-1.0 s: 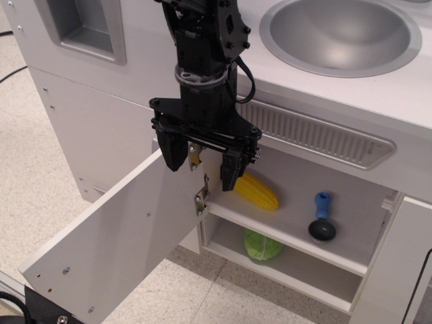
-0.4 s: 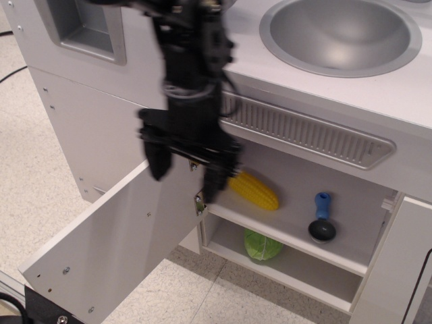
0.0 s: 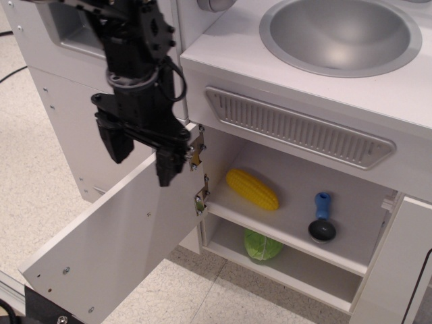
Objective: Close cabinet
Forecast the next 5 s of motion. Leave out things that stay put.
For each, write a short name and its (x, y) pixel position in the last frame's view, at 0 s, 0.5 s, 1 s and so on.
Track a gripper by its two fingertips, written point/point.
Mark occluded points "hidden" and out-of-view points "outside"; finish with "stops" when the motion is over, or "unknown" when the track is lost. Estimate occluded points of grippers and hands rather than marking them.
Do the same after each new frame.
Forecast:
white cabinet door with handle: (123, 236) (123, 236) (137, 246) (176, 258) (192, 261) (187, 260) (187, 260) (208, 255) (244, 246) (278, 220) (288, 202)
black robot gripper: (118, 163)/(164, 186) (116, 179)/(161, 204) (130, 195)/(178, 219) (171, 201)/(222, 222) (204, 187)/(259, 205) (140, 196)/(189, 219) (93, 210)/(135, 238) (135, 220)/(178, 246) (175, 222)/(220, 243) (233, 227)/(278, 246) (255, 220)/(302, 237)

